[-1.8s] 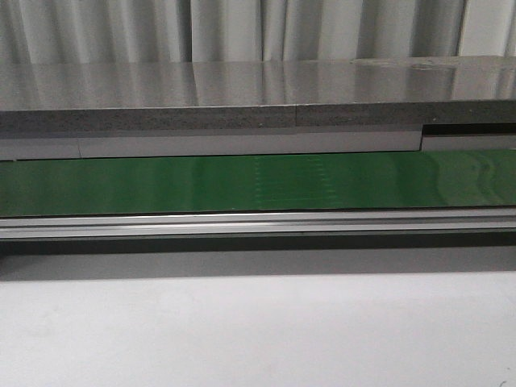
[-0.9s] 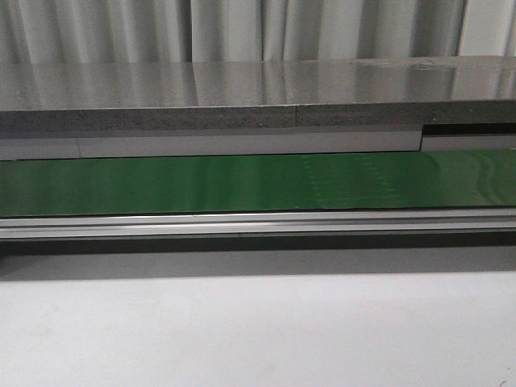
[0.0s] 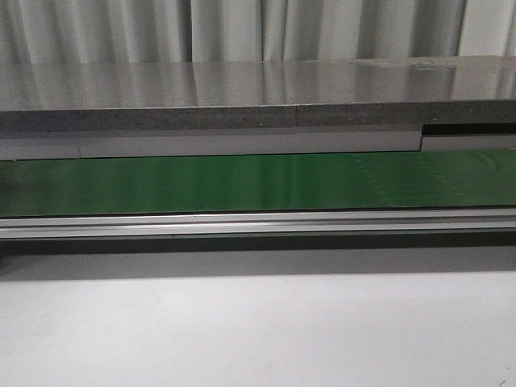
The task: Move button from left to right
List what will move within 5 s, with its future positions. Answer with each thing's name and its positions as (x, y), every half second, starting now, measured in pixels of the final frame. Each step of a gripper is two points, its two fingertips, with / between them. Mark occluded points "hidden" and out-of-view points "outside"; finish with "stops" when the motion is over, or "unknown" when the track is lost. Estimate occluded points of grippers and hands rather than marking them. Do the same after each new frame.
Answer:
black push button with yellow cap: hidden hidden hidden (3, 176) (23, 176) (58, 175) (91, 175) (125, 174) (160, 174) (197, 173) (231, 172)

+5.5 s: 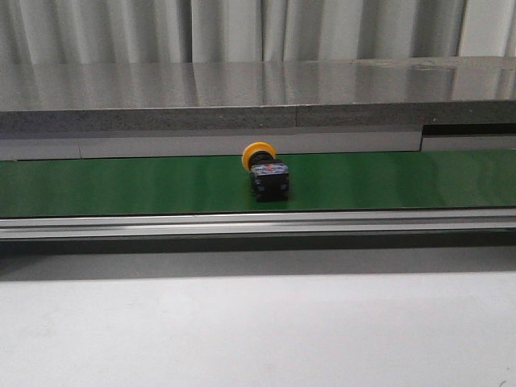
black push button with yellow cap: (266, 171) (299, 170) (335, 169) (370, 169) (405, 168) (441, 167) (460, 166) (473, 147) hidden hidden hidden
robot's right gripper: outside outside outside outside (499, 65)/outside (450, 117)/(513, 118) (447, 176)/(497, 176) (456, 176)/(494, 176) outside outside outside

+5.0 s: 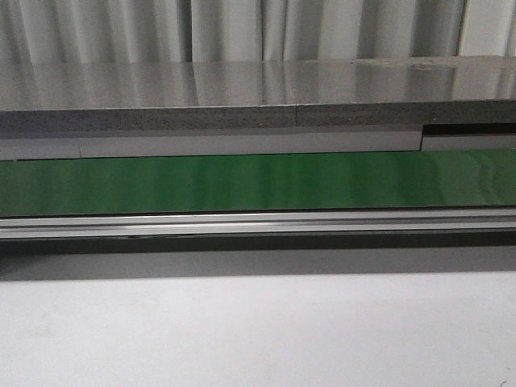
robot's right gripper: outside outside outside outside outside (506, 17)/outside outside outside outside outside outside

